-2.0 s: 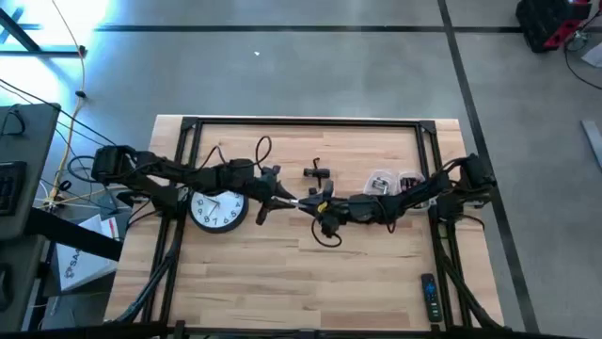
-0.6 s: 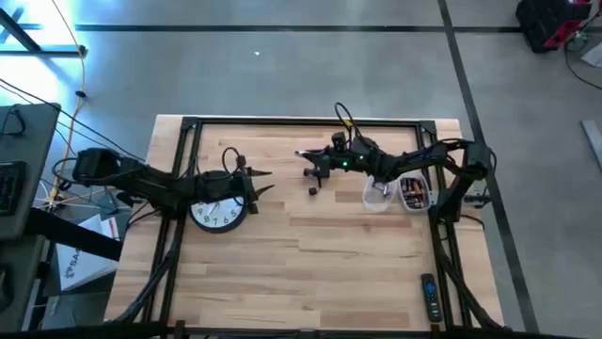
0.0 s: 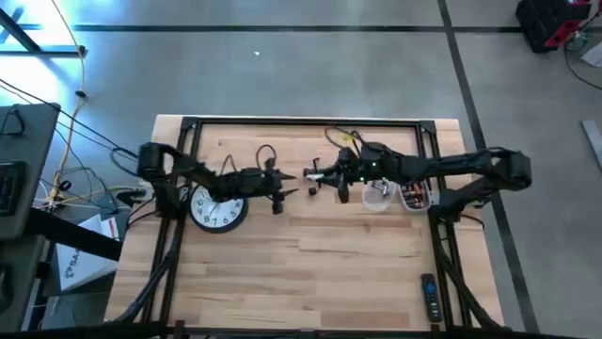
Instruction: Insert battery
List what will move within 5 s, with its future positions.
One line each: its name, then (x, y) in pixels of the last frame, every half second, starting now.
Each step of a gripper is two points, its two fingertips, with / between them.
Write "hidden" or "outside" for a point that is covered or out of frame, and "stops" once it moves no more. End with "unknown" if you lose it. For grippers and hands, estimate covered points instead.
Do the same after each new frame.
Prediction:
white cylindrical battery: (315, 176) (311, 189) (310, 191) (309, 194) (309, 195) (305, 193) (289, 185) (287, 180) (290, 183) (286, 186) (273, 188)
black flashlight body: (316, 172) (316, 172) (316, 172) (316, 172) (316, 172) (316, 172) (316, 172) (316, 172) (316, 173) (313, 180) (305, 193)
left gripper: (297, 178)/(299, 189) (303, 188)/(308, 202) (306, 189)/(309, 201) (309, 190)/(311, 201) (311, 191)/(312, 200) (307, 190)/(307, 196) (291, 182)/(293, 189) (290, 177)/(291, 184) (293, 181)/(294, 187) (288, 183)/(289, 189) (276, 186)/(276, 192)
right gripper: (312, 172)/(313, 180) (309, 186)/(310, 193) (308, 189)/(309, 195) (307, 192)/(308, 197) (305, 192)/(307, 199) (304, 187)/(306, 198) (307, 172)/(311, 188) (310, 170)/(315, 179) (311, 171)/(314, 179) (310, 177)/(311, 184) (306, 190)/(306, 198)

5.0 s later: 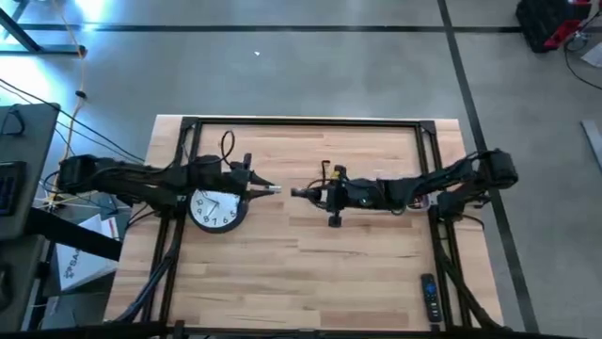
white cylindrical battery: (273, 188) (277, 190) (281, 192) (284, 192) (286, 191) (287, 192) (289, 193) hidden hidden (277, 200) (276, 199)
black flashlight body: (305, 193) (304, 193) (304, 194) (304, 194) (304, 194) (304, 195) (304, 196) (296, 200) (289, 203) (284, 203) (282, 201)
left gripper: (276, 186)/(276, 192) (279, 187)/(279, 194) (283, 188)/(283, 196) (285, 188)/(285, 196) (287, 188)/(287, 196) (289, 189)/(288, 199) (292, 190)/(290, 202) (292, 190)/(288, 202) (290, 189)/(284, 202) (280, 187)/(273, 201) (268, 187)/(268, 201)
right gripper: (306, 190)/(306, 198) (306, 191)/(306, 198) (307, 191)/(307, 199) (307, 191)/(307, 199) (307, 191)/(307, 199) (306, 192)/(306, 200) (305, 192)/(305, 201) (296, 197)/(296, 205) (289, 200)/(289, 209) (284, 199)/(284, 209) (282, 196)/(282, 208)

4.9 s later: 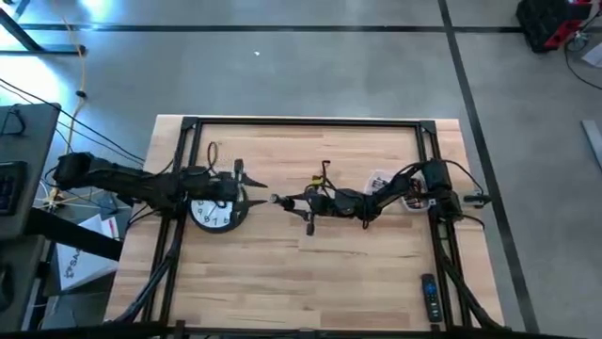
white cylindrical battery: (277, 200) (273, 199) (271, 195) (271, 193) (270, 192) (270, 193) (269, 193) (268, 191) (269, 182) (272, 173) (277, 165)
black flashlight body: (283, 202) (277, 200) (276, 196) (276, 194) (275, 194) (275, 194) (275, 195) (275, 193) (277, 185) (280, 176) (283, 169)
left gripper: (268, 186)/(267, 201) (270, 189)/(270, 202) (275, 190)/(274, 204) (279, 188)/(278, 203) (278, 188)/(277, 202) (276, 189)/(275, 201) (274, 189)/(273, 200) (277, 185)/(275, 198) (279, 176)/(279, 191) (280, 167)/(281, 182) (280, 158)/(283, 173)
right gripper: (283, 197)/(283, 208) (277, 194)/(277, 206) (276, 191)/(276, 204) (276, 189)/(276, 202) (276, 189)/(276, 202) (276, 189)/(276, 202) (276, 189)/(276, 202) (276, 188)/(276, 200) (280, 180)/(277, 192) (284, 171)/(280, 183) (288, 165)/(283, 177)

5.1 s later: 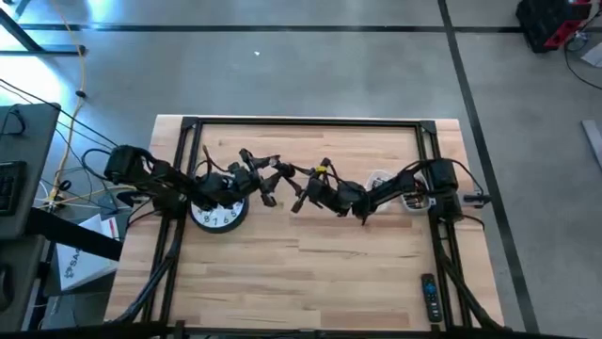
black flashlight body: (283, 168) (284, 165) (285, 164) (284, 163) (283, 161) (283, 161) (279, 155) (279, 169) (279, 170) (280, 175) (281, 177)
left gripper: (280, 156)/(283, 171) (278, 152)/(282, 168) (281, 152)/(283, 167) (281, 150)/(282, 165) (282, 150)/(282, 165) (283, 151)/(283, 165) (278, 148)/(280, 159) (282, 164)/(283, 174) (283, 165)/(283, 174) (284, 169)/(284, 178) (285, 172)/(285, 181)
right gripper: (289, 164)/(283, 175) (290, 161)/(283, 172) (291, 160)/(284, 171) (289, 159)/(283, 171) (289, 158)/(283, 170) (289, 158)/(283, 170) (287, 158)/(280, 170) (303, 168)/(294, 186) (314, 182)/(307, 194) (317, 186)/(311, 196) (318, 188)/(315, 198)

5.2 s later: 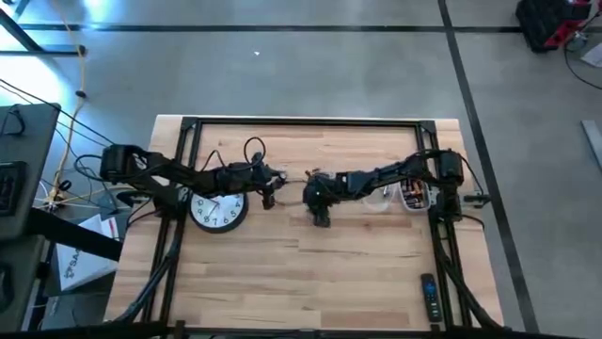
black flashlight body: (281, 177) (281, 177) (281, 179) (281, 180) (281, 181) (281, 183) (281, 184) (281, 184) (283, 186) (289, 191) (302, 198)
black flashlight cap with strap: (319, 193) (321, 201) (322, 204) (322, 205) (322, 205) (323, 205) (324, 204) hidden (318, 210) (301, 205) (306, 205)
left gripper: (285, 172)/(285, 182) (286, 173)/(286, 182) (286, 176)/(286, 184) (286, 176)/(286, 185) (286, 177)/(286, 185) (286, 179)/(287, 187) (286, 180)/(287, 188) (286, 180)/(287, 188) (287, 181)/(288, 190) (293, 186)/(294, 195) (307, 197)/(307, 207)
right gripper: (318, 188)/(317, 200) (322, 195)/(322, 209) (321, 202)/(324, 211) (319, 205)/(327, 207) (319, 204)/(327, 206) (320, 203)/(327, 206) (319, 203)/(326, 207) (320, 205)/(325, 211) (313, 204)/(315, 211) (297, 198)/(299, 207) (303, 194)/(305, 204)

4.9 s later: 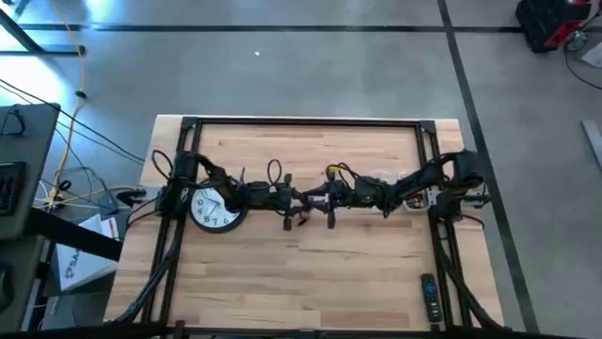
right gripper: (303, 194)/(305, 204) (304, 194)/(306, 204) (305, 193)/(306, 204) (304, 191)/(305, 202) (304, 191)/(305, 202) (306, 192)/(307, 203) (308, 192)/(309, 204) (316, 189)/(316, 202) (310, 191)/(312, 202) (305, 192)/(309, 203) (303, 193)/(308, 203)

